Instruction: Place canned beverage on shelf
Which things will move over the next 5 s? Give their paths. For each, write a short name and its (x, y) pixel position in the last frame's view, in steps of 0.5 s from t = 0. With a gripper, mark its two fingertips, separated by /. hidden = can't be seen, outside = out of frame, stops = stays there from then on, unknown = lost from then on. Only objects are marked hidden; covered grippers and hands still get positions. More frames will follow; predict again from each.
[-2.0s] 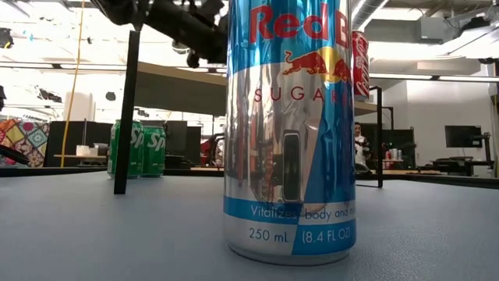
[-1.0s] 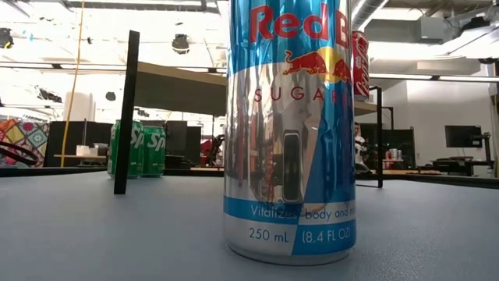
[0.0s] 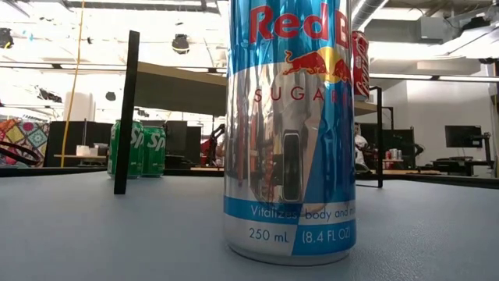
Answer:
blue and silver Red Bull can: (290, 109) (290, 109) (290, 109) (290, 109) (290, 109) (290, 109) (290, 109) (289, 109) (318, 119) (393, 147) (468, 174)
robot's right gripper: outside outside outside outside outside outside/(257, 50) outside/(259, 39) outside outside outside outside

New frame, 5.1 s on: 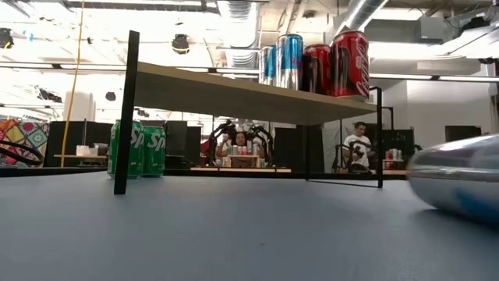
blue and silver Red Bull can: (483, 180) (490, 180) (490, 180) (487, 180) (467, 182) (434, 181) (398, 178) (367, 160) (368, 116) (371, 99) (347, 110)
robot's right gripper: outside outside (479, 92)/(392, 105) outside/(419, 143) (481, 146)/(384, 151) (456, 165)/(370, 169) (421, 170)/(356, 170) (389, 142)/(355, 138) (386, 101)/(355, 90) (350, 72)/(329, 55) (346, 93)/(329, 77)

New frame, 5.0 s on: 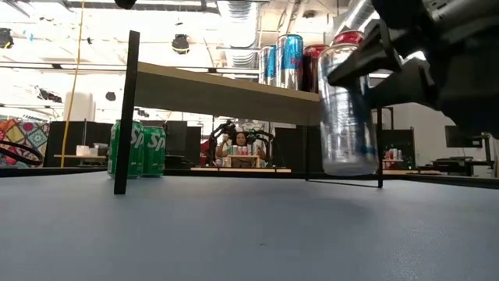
blue and silver Red Bull can: (347, 110) (342, 130) (332, 123) (320, 113) (317, 106) (324, 87) (322, 64) (312, 46) (302, 32) (294, 34) (299, 30)
robot's left gripper: outside outside outside outside outside outside outside outside (274, 5)/outside (289, 2)/outside (288, 14)/outside
robot's right gripper: (346, 93)/(329, 77) (343, 113)/(314, 83) (338, 109)/(309, 79) (329, 101)/(301, 67) (324, 94)/(296, 59) (331, 86)/(303, 52) (325, 40)/outside (316, 20)/outside (314, 19)/outside (313, 20)/outside (315, 13)/outside

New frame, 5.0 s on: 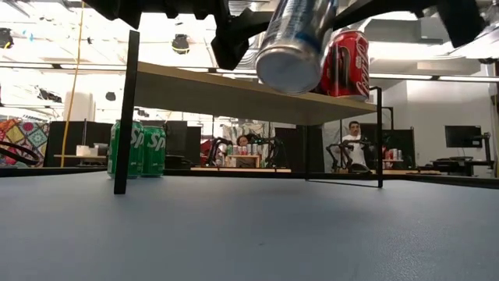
blue and silver Red Bull can: (299, 30) (282, 25) (266, 19) (252, 14) (252, 12) (263, 23) hidden hidden (88, 42) (50, 72) (59, 78)
robot's left gripper: (288, 14)/outside (287, 15)/outside outside outside outside outside outside outside outside outside (168, 10)/outside
robot's right gripper: (315, 13)/outside (304, 16)/outside outside outside outside outside outside outside outside outside outside

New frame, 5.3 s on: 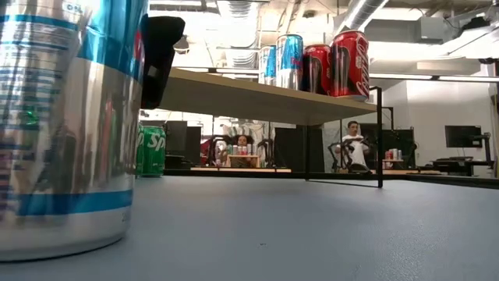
blue and silver Red Bull can: (64, 82) (63, 82) (68, 84) (60, 87) (60, 87) (36, 84) (15, 82) (13, 82) stops
robot's left gripper: (177, 23)/outside (171, 12)/outside (177, 47)/outside (149, 41)/outside (175, 65)/outside (184, 6)/outside outside outside outside outside outside

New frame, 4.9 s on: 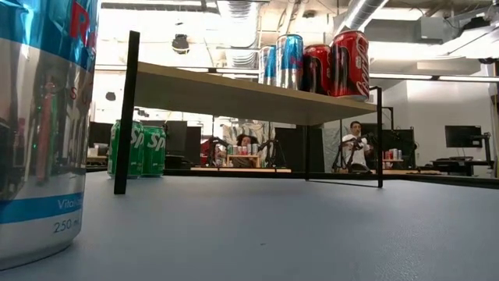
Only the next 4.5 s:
blue and silver Red Bull can: (11, 82) (11, 82) (11, 82) (11, 82) (11, 82) (12, 81) (56, 89) (153, 67) (252, 39) (315, 29)

